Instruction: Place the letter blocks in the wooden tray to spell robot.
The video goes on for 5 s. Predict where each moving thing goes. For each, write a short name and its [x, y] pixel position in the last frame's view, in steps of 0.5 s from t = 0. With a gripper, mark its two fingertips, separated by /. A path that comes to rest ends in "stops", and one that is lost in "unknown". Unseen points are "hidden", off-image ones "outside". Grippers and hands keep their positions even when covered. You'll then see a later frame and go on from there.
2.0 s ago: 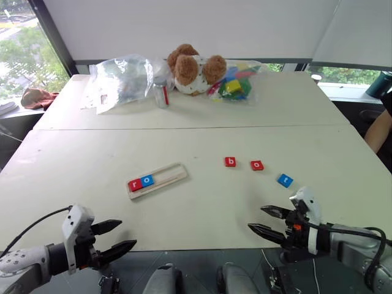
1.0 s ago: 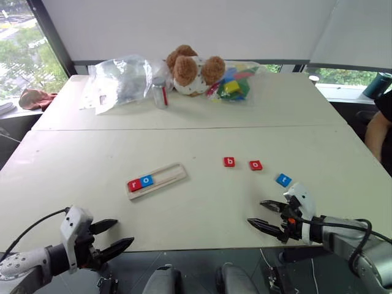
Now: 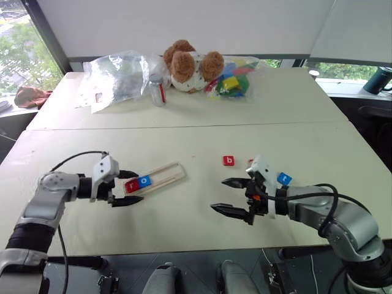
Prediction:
wooden tray: [156, 181] [156, 181] [168, 182] [190, 187] [195, 193] stops
red letter r block: [134, 186] [134, 186] [145, 185] [166, 186] [171, 190] stops
blue letter o block: [146, 181] [146, 181] [157, 182] [178, 185] [184, 190] stops
red letter b block: [228, 162] [228, 162] [228, 162] [228, 162] [229, 160] [230, 156] [230, 153] [251, 188] [251, 191] stops
left gripper: [139, 175]/[144, 198] [136, 177]/[143, 199] [148, 176]/[152, 197] [170, 177]/[171, 200] [172, 179]/[174, 202] [166, 171]/[169, 196] [159, 164]/[164, 190] [174, 170]/[173, 200] [168, 171]/[168, 200] [160, 171]/[162, 200] [150, 173]/[154, 202]
right gripper: [221, 182]/[210, 206] [221, 182]/[210, 205] [231, 172]/[216, 192] [242, 155]/[221, 167] [236, 149]/[215, 156] [236, 150]/[220, 155] [236, 151]/[225, 153] [258, 185]/[243, 186] [265, 157]/[241, 165] [258, 169]/[245, 184] [251, 183]/[251, 198]

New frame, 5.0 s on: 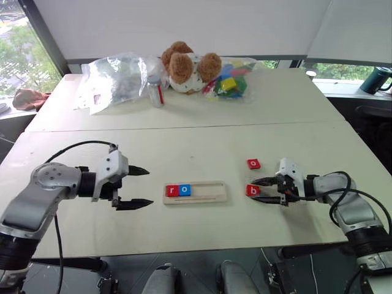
red letter b block: [253, 191] [229, 188] [200, 187] [195, 189] stops
red letter o block: [254, 164] hidden hidden hidden hidden hidden [252, 163] [252, 163] [257, 169] [254, 190] [252, 192]
left gripper: [150, 173]/[154, 202] [146, 176]/[151, 204] [143, 181]/[148, 208] [144, 180]/[149, 207] [145, 178]/[151, 205] [146, 176]/[153, 203] [170, 162]/[175, 190] [170, 168]/[173, 196] [167, 170]/[171, 197] [171, 163]/[175, 190] [168, 162]/[170, 188]
right gripper: [251, 183]/[251, 198] [227, 182]/[226, 195] [198, 180]/[198, 194] [192, 181]/[193, 195] [189, 182]/[190, 196] [196, 148]/[190, 175] [265, 152]/[241, 157] [262, 157]/[239, 164] [263, 168]/[251, 170] [261, 188]/[247, 189] [265, 161]/[241, 172]

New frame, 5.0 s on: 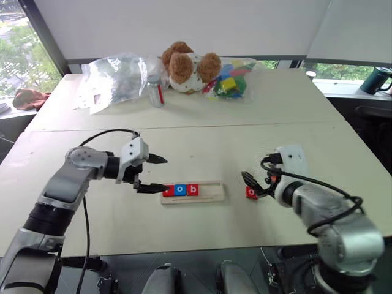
red letter o block: [252, 192] [252, 192] [251, 191] [250, 186] [251, 186] [248, 186] [230, 186] [213, 187] [205, 189] stops
left gripper: [168, 162]/[170, 188] [173, 175]/[172, 205] [167, 175]/[169, 205] [162, 172]/[165, 200] [160, 172]/[164, 200] [160, 172]/[163, 200] [155, 175]/[159, 203] [151, 178]/[156, 205] [150, 178]/[156, 205] [153, 176]/[159, 202] [164, 171]/[170, 198]
right gripper: [265, 161]/[241, 172] [257, 173]/[254, 199] [251, 181]/[251, 201] [246, 182]/[245, 188] [250, 177]/[249, 194] [247, 178]/[246, 194] [230, 179]/[230, 194] [213, 180]/[214, 194] [204, 178]/[205, 197] [205, 168]/[205, 194] [235, 144]/[223, 164]

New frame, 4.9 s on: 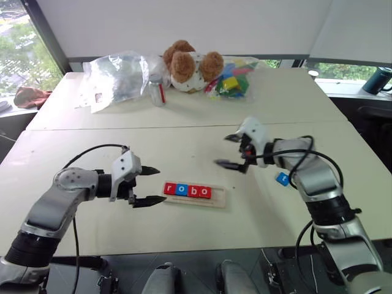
blue letter t block: [283, 179] [281, 178] [279, 177] [265, 177] [251, 189] [249, 193] [248, 193] [246, 191] [239, 188] [226, 190] [217, 192]
left gripper: [160, 171]/[167, 198] [177, 171]/[182, 197] [176, 167]/[182, 195] [174, 168]/[179, 196] [171, 167]/[175, 195] [165, 163]/[169, 190] [163, 163]/[167, 190] [161, 164]/[165, 191] [159, 164]/[163, 191] [160, 164]/[164, 191] [161, 166]/[166, 193]
right gripper: [224, 138]/[214, 162] [280, 167]/[259, 172] [285, 175]/[267, 172] [272, 177]/[258, 176] [258, 186]/[243, 186] [264, 162]/[243, 173] [260, 164]/[244, 178] [252, 175]/[244, 189] [241, 181]/[239, 195] [227, 184]/[226, 198] [217, 184]/[217, 201]

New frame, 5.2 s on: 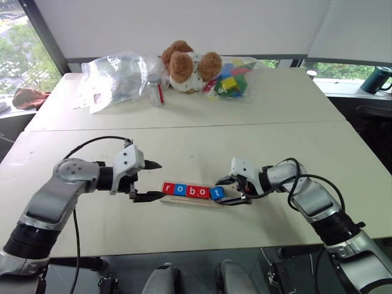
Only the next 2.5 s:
left gripper: [162, 167]/[167, 194] [163, 166]/[168, 193] [162, 165]/[167, 192] [162, 165]/[167, 192] [163, 165]/[167, 192] [131, 168]/[144, 188]
right gripper: [215, 184]/[216, 202] [221, 164]/[222, 193] [228, 163]/[224, 190] [227, 167]/[225, 193] [224, 167]/[222, 195] [270, 162]/[256, 176]

